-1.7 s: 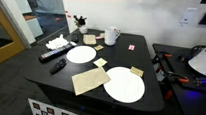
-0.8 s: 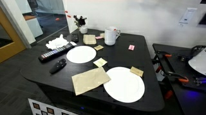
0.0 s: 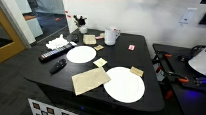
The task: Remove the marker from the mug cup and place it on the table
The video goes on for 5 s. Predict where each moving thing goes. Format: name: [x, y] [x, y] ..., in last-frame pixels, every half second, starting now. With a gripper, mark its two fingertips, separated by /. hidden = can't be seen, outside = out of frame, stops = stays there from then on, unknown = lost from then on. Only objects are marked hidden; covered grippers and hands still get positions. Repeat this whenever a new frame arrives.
gripper: outside [131, 0]/[130, 3] [123, 8]/[122, 11] [123, 9]/[121, 13] [122, 12]/[121, 16] [117, 18]/[115, 22] [113, 22]/[113, 24] [113, 23]/[112, 25] [113, 26]/[112, 27] [112, 28]/[111, 29] [112, 29]/[111, 31]

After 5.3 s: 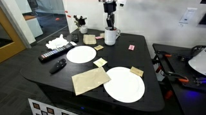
red and white marker: [111, 36] [111, 36] [111, 36] [114, 29] [116, 22] [119, 15] [129, 9] [139, 11] [140, 15] [139, 19] [138, 24]
gripper: [112, 30]/[111, 32] [113, 30]/[112, 32] [114, 30]/[113, 31] [114, 29]/[113, 30] [116, 20]/[116, 21] [122, 7]/[122, 7] [134, 0]/[133, 1] [145, 2]/[144, 3] [146, 8]/[145, 9] [142, 13]/[140, 14] [142, 19]/[140, 21]

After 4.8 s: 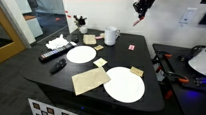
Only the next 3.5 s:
red and white marker: [138, 21] [136, 27] [131, 31] [130, 36] [129, 40] [127, 43] [123, 44] [119, 44]
gripper: [142, 17]/[140, 18] [139, 24]/[137, 25] [134, 29]/[132, 30] [133, 34]/[131, 34] [133, 38]/[131, 39] [134, 37]/[128, 40] [134, 30]/[124, 35] [135, 20]/[127, 25]

